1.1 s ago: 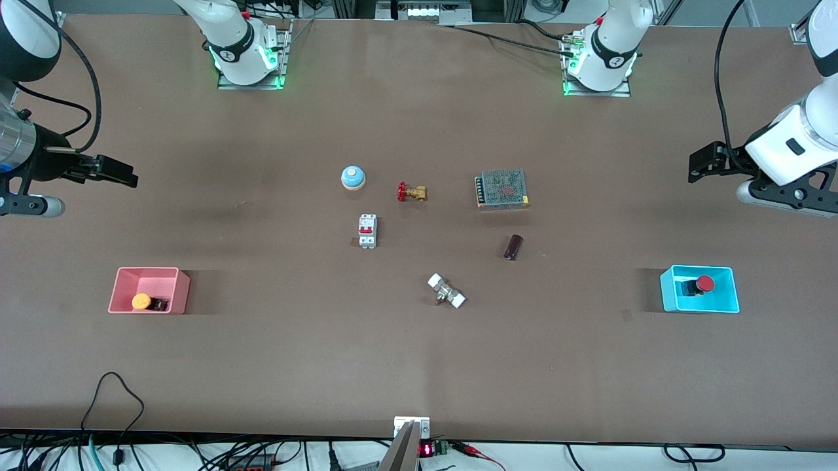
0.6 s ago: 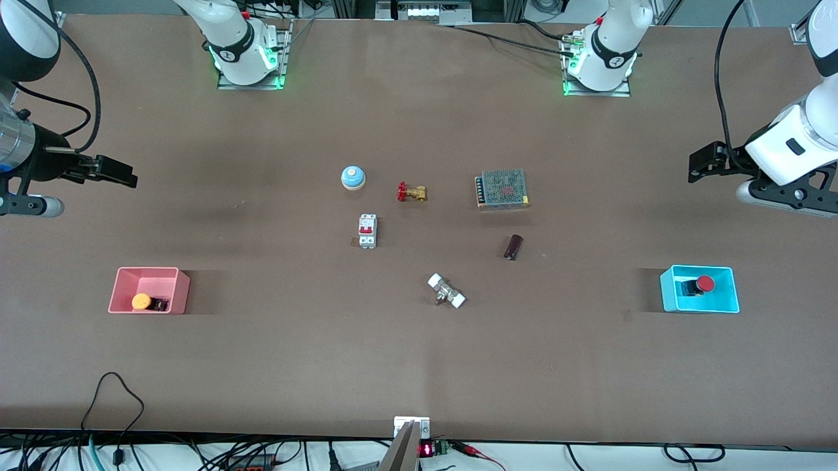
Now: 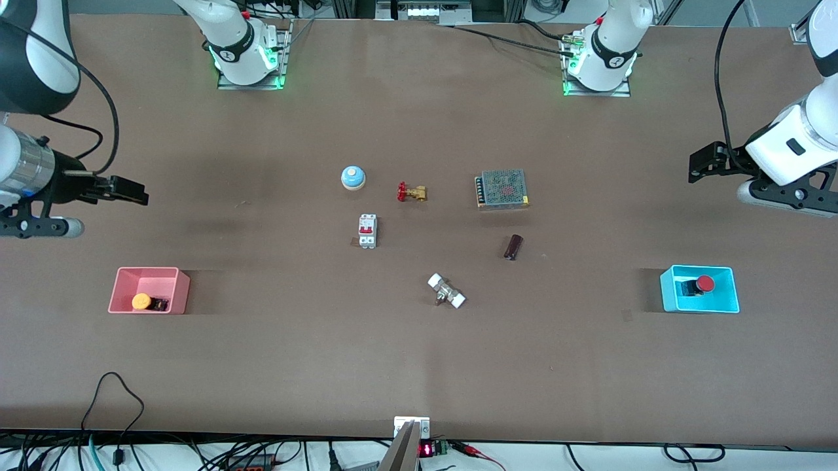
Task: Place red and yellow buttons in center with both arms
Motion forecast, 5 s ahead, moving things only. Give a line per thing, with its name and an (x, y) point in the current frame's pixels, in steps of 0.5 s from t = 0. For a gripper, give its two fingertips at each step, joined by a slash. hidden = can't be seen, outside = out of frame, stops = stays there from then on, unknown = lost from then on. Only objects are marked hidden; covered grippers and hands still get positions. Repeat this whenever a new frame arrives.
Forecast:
red push button: (699, 285) (699, 285) (699, 285) (699, 285) (699, 285) (699, 285) (699, 285) (700, 285) (709, 288) (719, 281) (654, 272)
robot's left gripper: (692, 179)/(744, 188) (690, 206)/(741, 214) (702, 276)/(749, 281) (701, 294)/(743, 296) (691, 296)/(730, 297) (684, 294)/(720, 296) (687, 293)/(710, 294) (691, 292)/(704, 293) (701, 297)/(715, 297) (712, 289)/(727, 290) (647, 278)/(662, 278)
robot's right gripper: (98, 200)/(144, 201) (114, 234)/(158, 235) (111, 262)/(153, 264) (103, 289)/(143, 287) (110, 299)/(149, 297) (119, 300)/(156, 298) (123, 301)/(158, 299) (125, 301)/(156, 299) (125, 304)/(155, 302) (136, 304)/(152, 303) (134, 296)/(149, 295)

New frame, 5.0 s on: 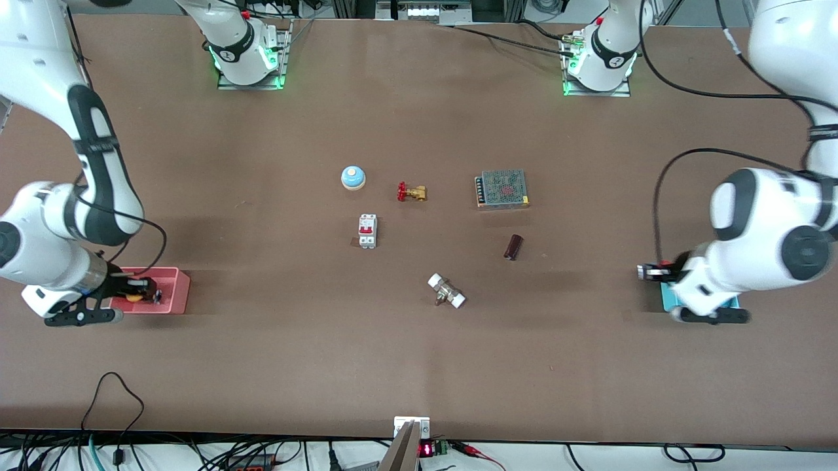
yellow push button: (143, 296) (179, 265) (231, 263) (249, 268) (260, 270) (264, 271) stops
red push button: (653, 272) (597, 263) (564, 255) stops
robot's left gripper: (646, 277)/(661, 278) (581, 260)/(594, 259) (560, 261)/(573, 260) (555, 262)/(568, 261) (549, 262)/(572, 260) (555, 263)/(592, 259) (585, 255)/(627, 252) (612, 239)/(659, 241) (666, 213)/(715, 221) (684, 191)/(736, 196) (681, 176)/(733, 181)
robot's right gripper: (133, 295)/(149, 294) (145, 255)/(162, 253) (220, 265)/(236, 264) (241, 271)/(255, 269) (251, 271)/(265, 269) (254, 272)/(268, 271) (254, 272)/(269, 271) (247, 273)/(275, 270) (239, 276)/(274, 275) (172, 252)/(212, 251) (104, 210)/(152, 210)

